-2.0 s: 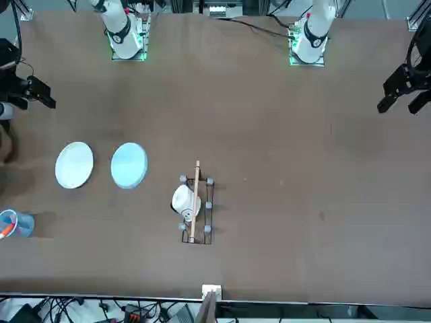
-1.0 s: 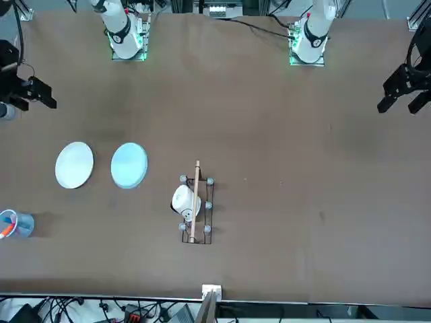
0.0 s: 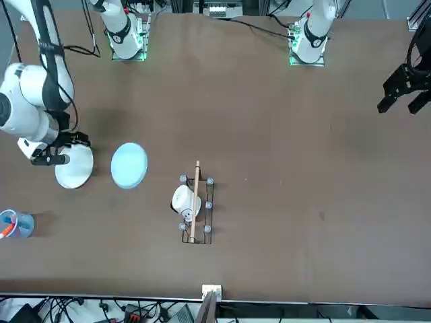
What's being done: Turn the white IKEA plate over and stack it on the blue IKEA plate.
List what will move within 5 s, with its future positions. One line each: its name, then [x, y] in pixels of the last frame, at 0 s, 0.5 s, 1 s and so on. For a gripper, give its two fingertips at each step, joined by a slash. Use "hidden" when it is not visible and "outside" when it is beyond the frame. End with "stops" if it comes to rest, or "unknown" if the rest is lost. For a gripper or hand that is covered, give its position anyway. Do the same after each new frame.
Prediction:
white plate: [74, 165] [74, 165] [74, 165] [74, 165] [74, 165] [73, 163] [71, 162] [67, 160] [87, 156] [116, 152] [135, 149]
left gripper: [90, 144]/[69, 147] [94, 149]/[74, 153] [97, 154]/[78, 157] [98, 155]/[79, 158] [96, 156]/[82, 159] [93, 157]/[86, 159] [91, 157]/[86, 158] [84, 154]/[80, 156] [97, 147]/[94, 150] [116, 139]/[115, 142] [128, 133]/[128, 138]

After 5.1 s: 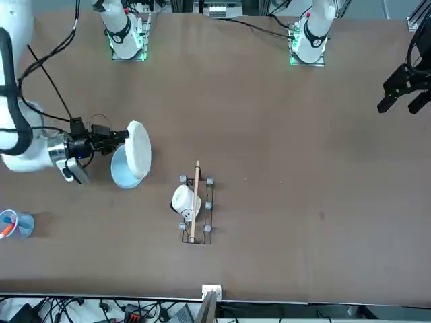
white plate: [138, 149] [142, 143] [141, 141] [139, 141] [138, 143] [136, 147] [134, 151] [133, 152] [131, 152] [130, 155] [115, 153]
light blue plate: [129, 166] [129, 166] [129, 166] [129, 166] [129, 166] [129, 166] [129, 166] [129, 166] [129, 166] [129, 166] [120, 167]
left gripper: [129, 133]/[129, 137] [128, 124]/[129, 128] [126, 121]/[127, 126] [125, 122]/[126, 126] [123, 124]/[125, 129] [122, 128]/[123, 133] [120, 132]/[122, 136] [119, 133]/[120, 138] [114, 132]/[118, 142] [107, 131]/[116, 153] [91, 135]/[100, 158]

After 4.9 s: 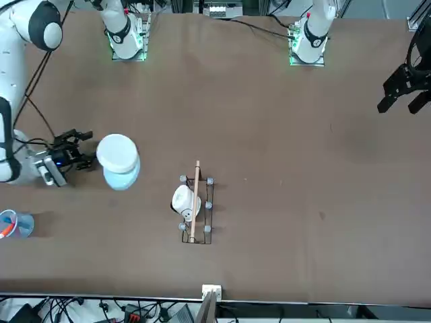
white plate: [117, 153] [109, 153] [112, 156] [112, 162] [114, 168] stops
left gripper: [93, 135]/[102, 157] [85, 137]/[94, 161] [90, 145]/[96, 169] [86, 158]/[88, 181] [76, 171]/[73, 194] [62, 174]/[50, 196] [49, 158]/[26, 173] [52, 150]/[26, 159] [84, 172]/[62, 179] [102, 180]/[83, 186] [107, 177]/[89, 182]

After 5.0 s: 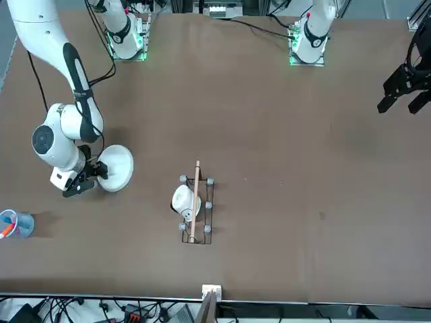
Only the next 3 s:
left gripper: [107, 177]/[89, 182] [108, 177]/[90, 182] [104, 178]/[84, 184] [88, 150]/[65, 155] [63, 118]/[38, 122] [51, 107]/[24, 111] [50, 107]/[23, 111]

